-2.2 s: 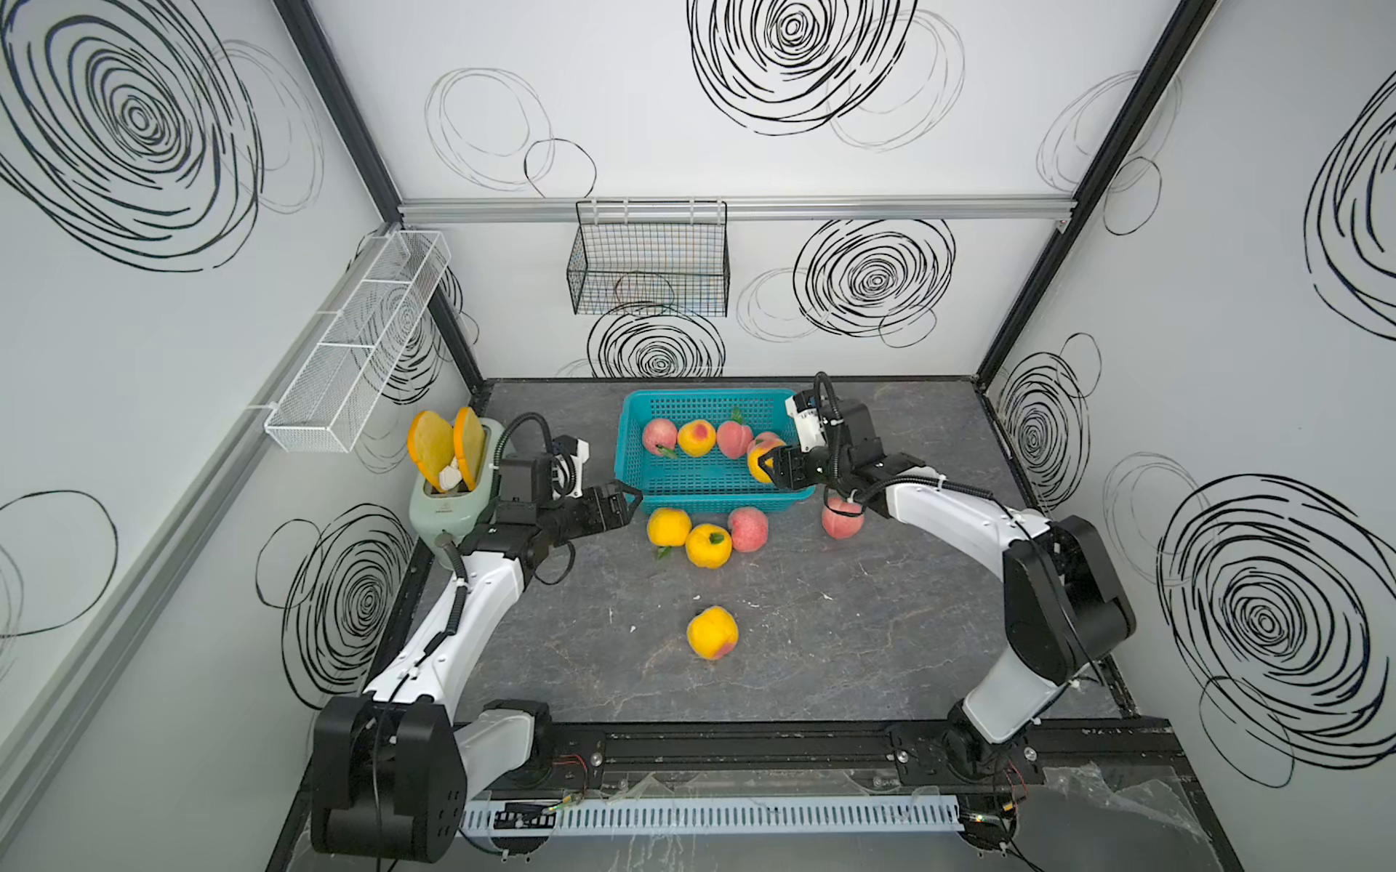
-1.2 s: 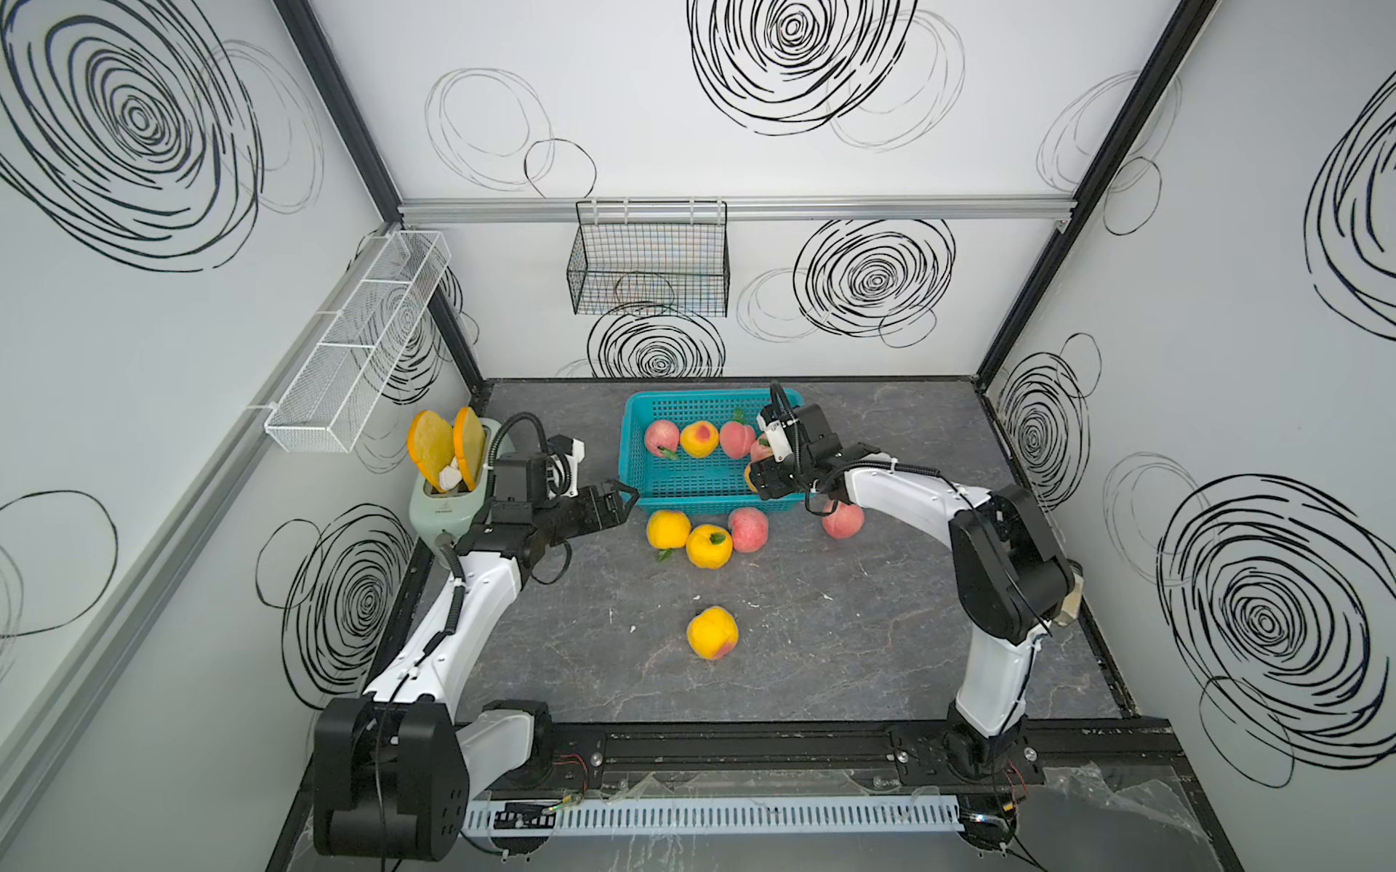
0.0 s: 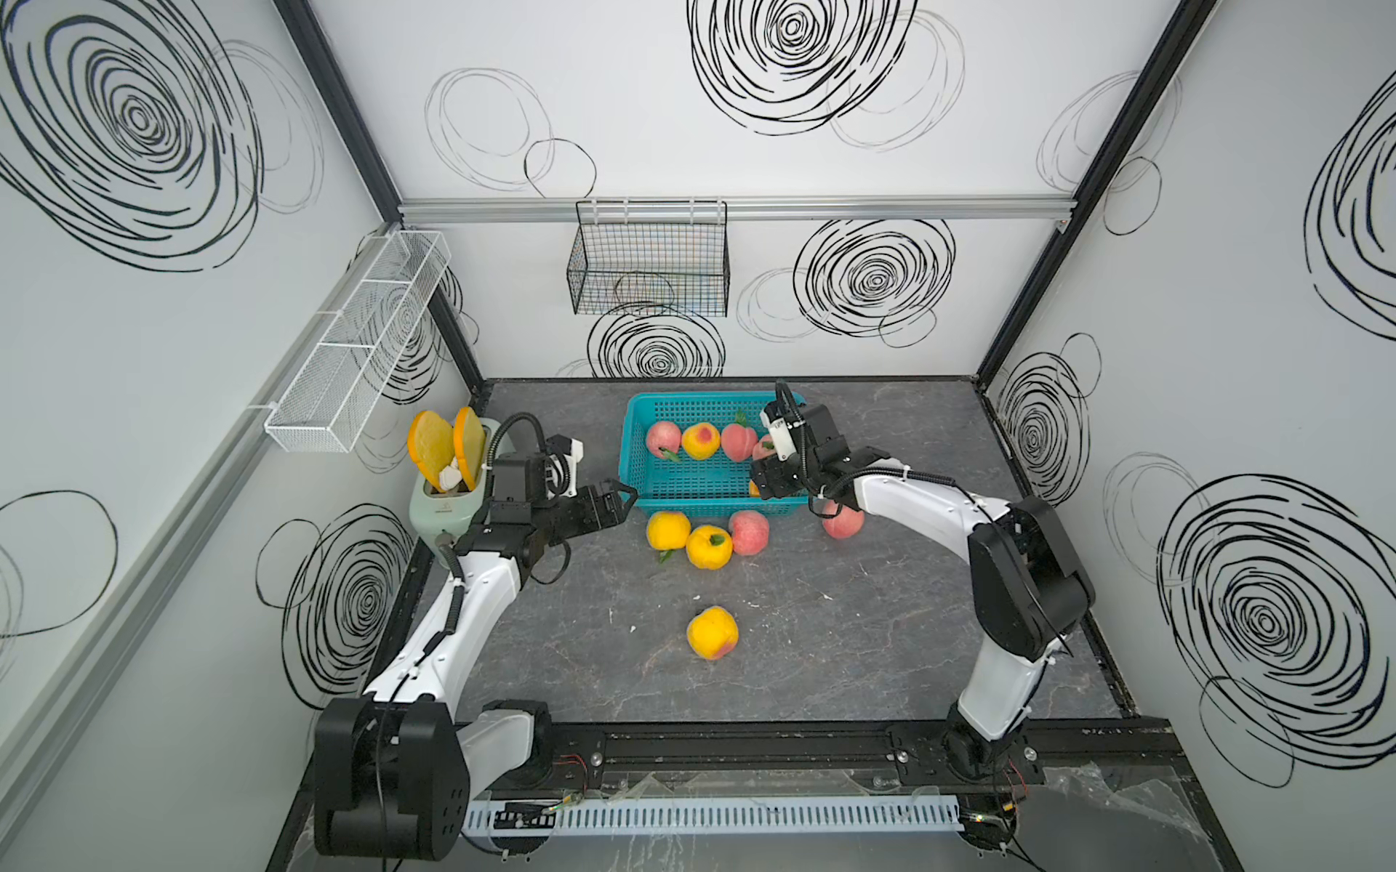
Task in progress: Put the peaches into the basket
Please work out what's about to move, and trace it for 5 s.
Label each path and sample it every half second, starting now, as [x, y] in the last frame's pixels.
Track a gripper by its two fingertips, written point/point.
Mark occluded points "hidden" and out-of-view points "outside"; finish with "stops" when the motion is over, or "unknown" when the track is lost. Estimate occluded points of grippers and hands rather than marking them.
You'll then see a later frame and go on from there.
robot's left gripper: [596, 505]/[635, 494] [597, 506]/[636, 495] [602, 508]/[640, 497] [606, 511]/[646, 501] [618, 516]/[658, 508] [642, 530]/[685, 529] [661, 546]/[707, 553] [671, 567]/[718, 580] [686, 601]/[732, 623] [689, 614]/[734, 642] [690, 615]/[729, 641]
robot's right gripper: [751, 475]/[789, 459] [763, 465]/[803, 449] [833, 462]/[878, 462] [867, 473]/[908, 482] [868, 485]/[908, 495] stops

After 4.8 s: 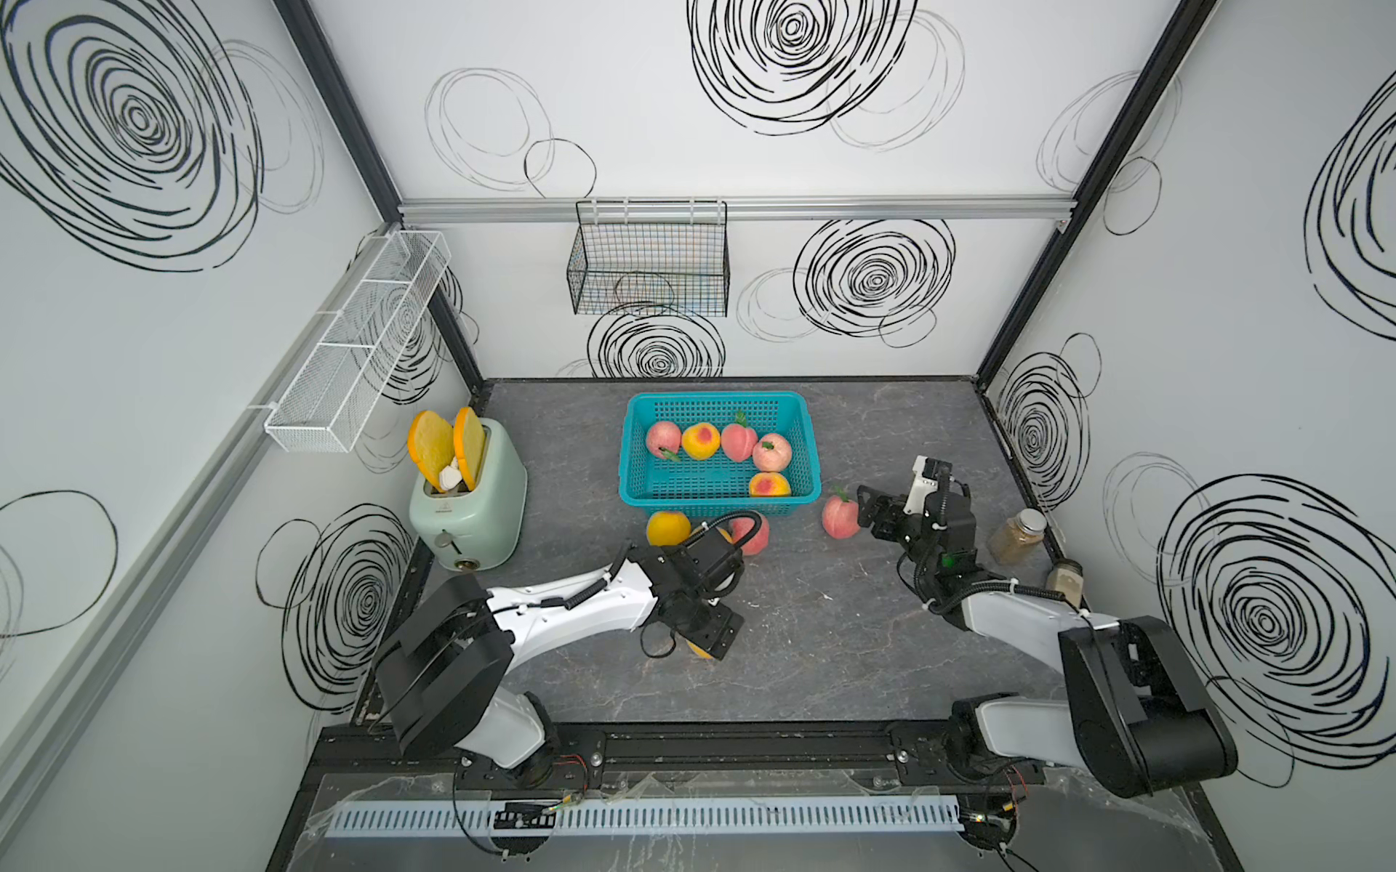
yellow peach: [713, 632] [713, 631] [713, 630] [716, 627] [717, 619] [702, 551] [698, 484] [710, 452] [722, 452] [727, 466] [730, 472]
robot's left gripper: [690, 615]/[730, 641] [692, 616]/[727, 639] [695, 614]/[729, 637] [697, 613]/[729, 635] [701, 607]/[733, 628] [701, 542]/[736, 564] [674, 462]/[711, 472] [696, 439]/[732, 447] [708, 444]/[742, 451] [715, 457]/[751, 464] [720, 460]/[758, 468]

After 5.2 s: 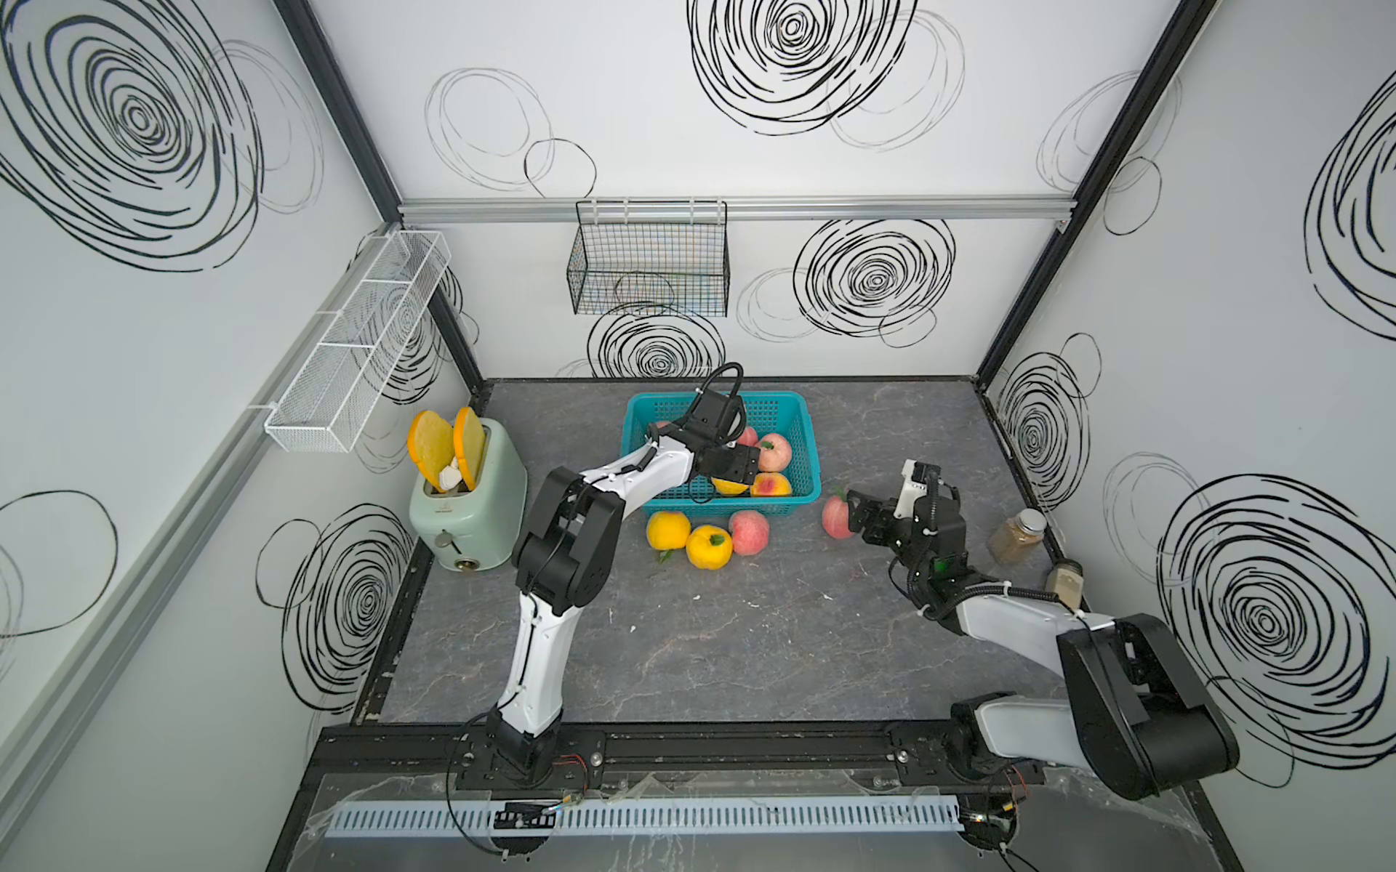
robot's left gripper: [720, 460]/[758, 468] [720, 459]/[758, 467] [724, 450]/[763, 459] [718, 446]/[758, 455] [697, 462]/[738, 469] [635, 477]/[678, 478] [618, 498]/[660, 498] stops
robot's right gripper: [849, 493]/[889, 501] [848, 495]/[888, 503] [848, 495]/[888, 503] [848, 495]/[888, 503] [847, 496]/[885, 504] [843, 502]/[882, 511] [836, 506]/[874, 514] [829, 506]/[864, 514] [827, 509]/[856, 515] [829, 508]/[856, 514] [836, 499]/[862, 505]

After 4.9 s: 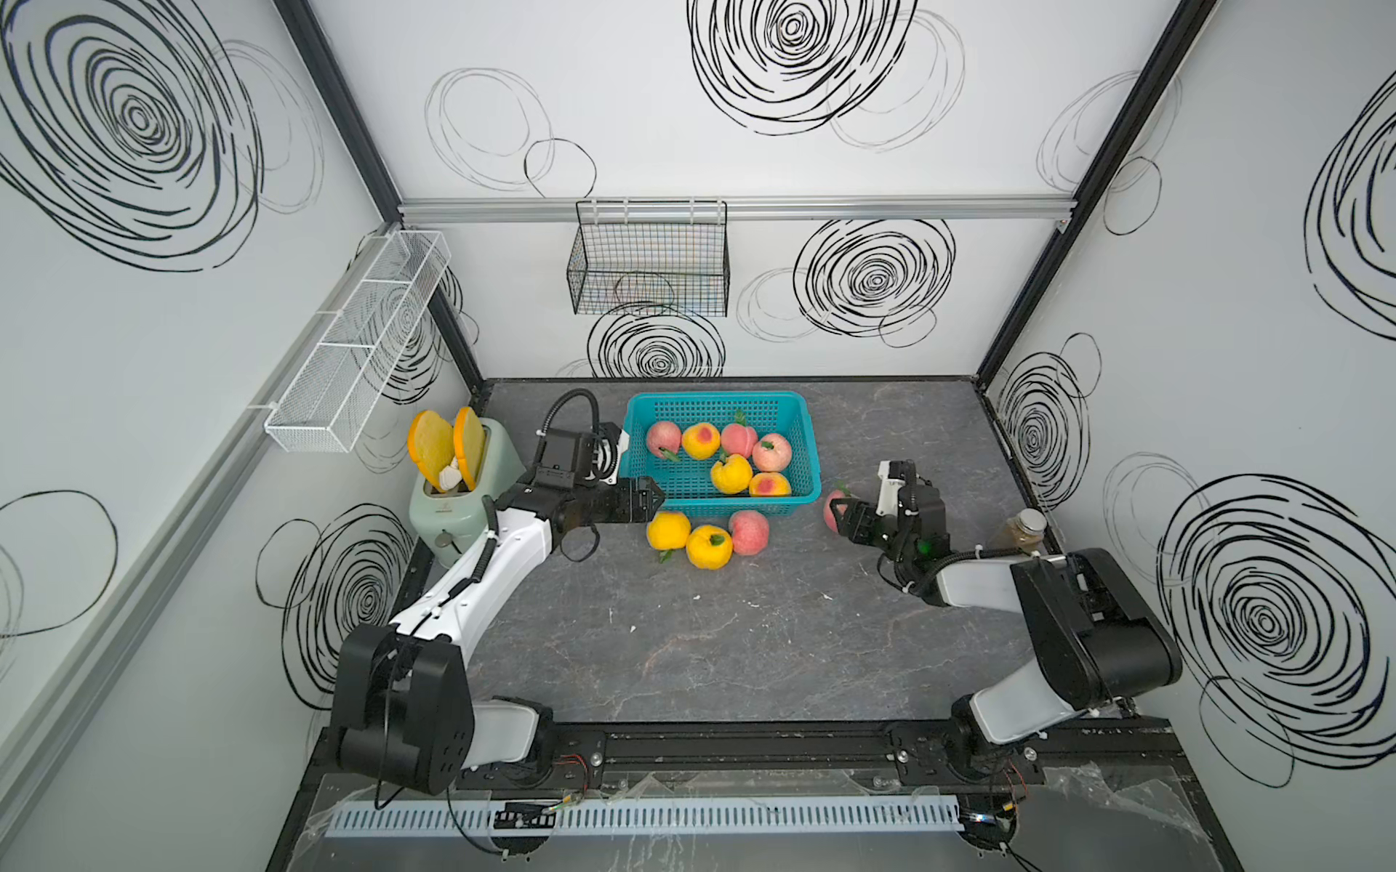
pink peach: [842, 512] [848, 494] [838, 476] [786, 457] [719, 456] [695, 462] stops
robot's right gripper: [833, 503]/[860, 509] [847, 493]/[874, 499] [842, 475]/[869, 478] [774, 447]/[801, 443] [705, 444]/[729, 437] [678, 463]/[705, 453] [678, 463]/[707, 452] [677, 463]/[707, 452] [680, 457]/[711, 445] [729, 467]/[765, 453] [821, 497]/[862, 495]

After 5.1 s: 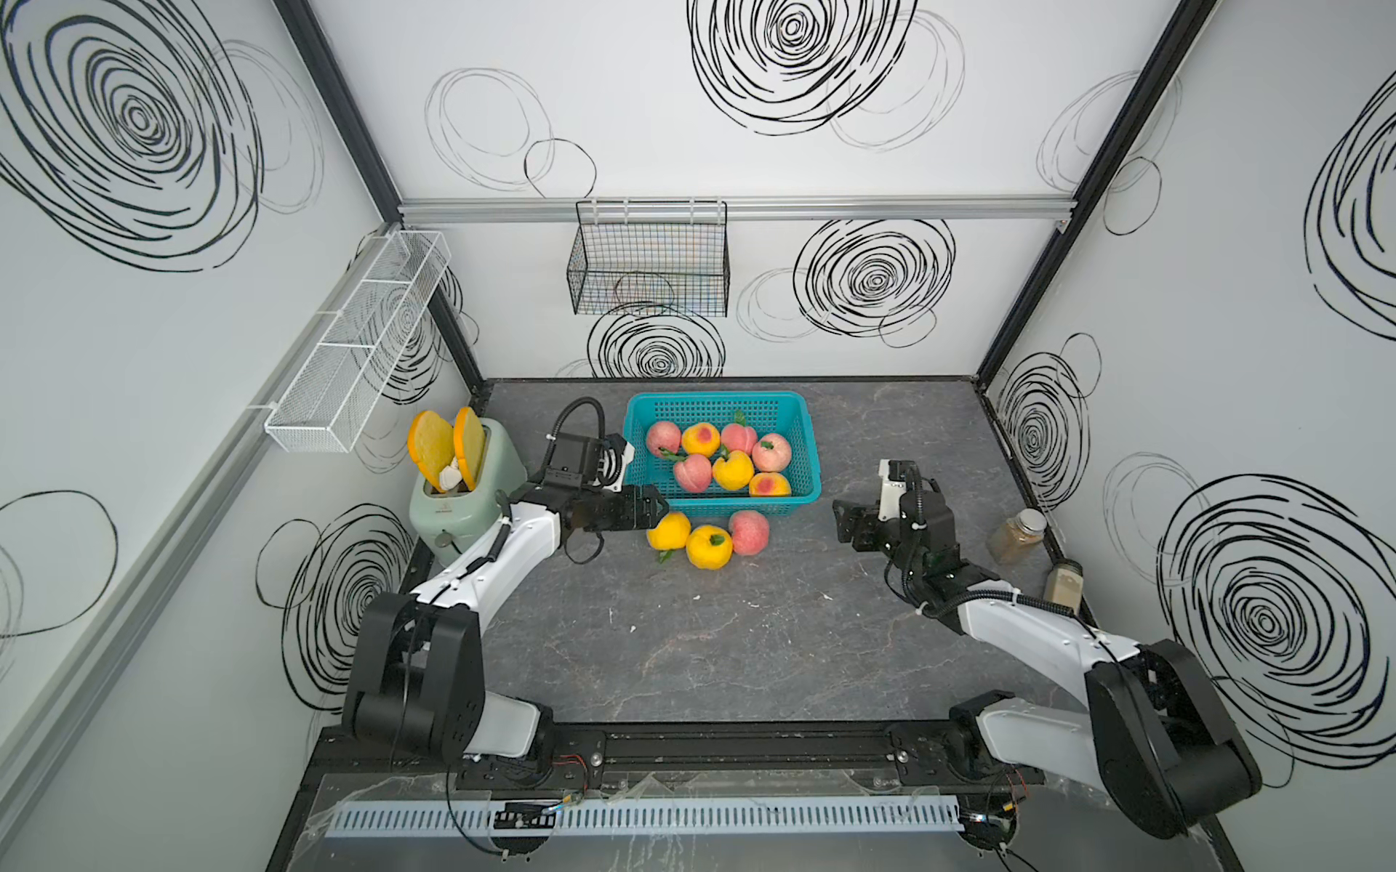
yellow peach: [667, 528] [667, 528] [671, 531] [675, 532] [676, 532] [676, 532] [673, 528] [665, 478] [657, 449] [658, 452] [657, 461]
robot's left gripper: [629, 512]/[668, 510] [649, 534]/[691, 535] [645, 528]/[689, 529] [654, 533]/[689, 534] [656, 533]/[691, 534] [655, 535]/[690, 537] [651, 529]/[688, 532] [646, 466]/[685, 472] [638, 449]/[675, 454] [645, 445]/[680, 449] [638, 455]/[673, 457]

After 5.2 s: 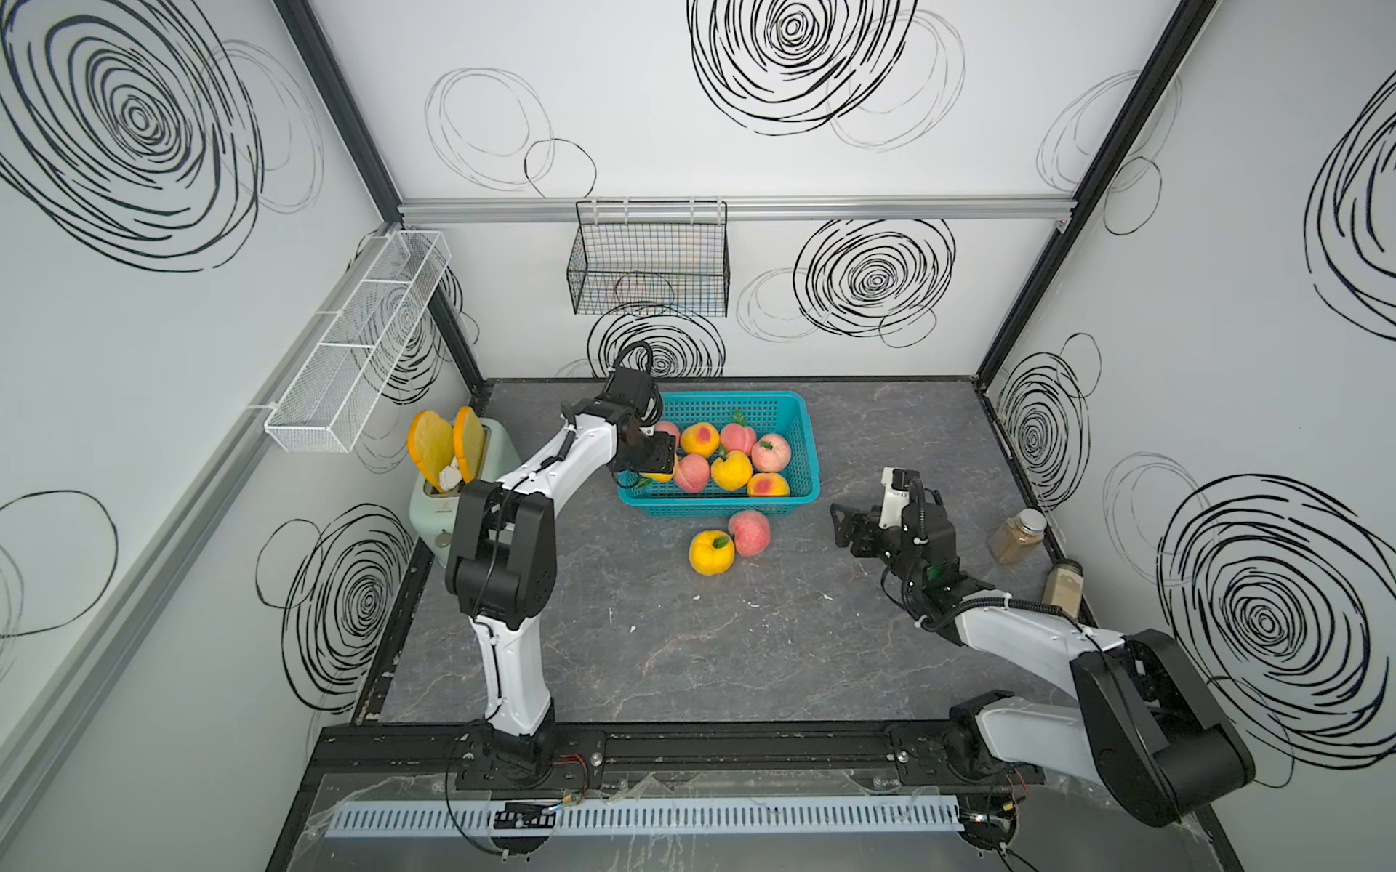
robot's right gripper: [833, 507]/[873, 509] [833, 508]/[872, 510] [831, 511]/[870, 513] [801, 526]/[837, 521] [767, 544]/[800, 533] [744, 543]/[776, 531] [737, 546]/[768, 534] stops

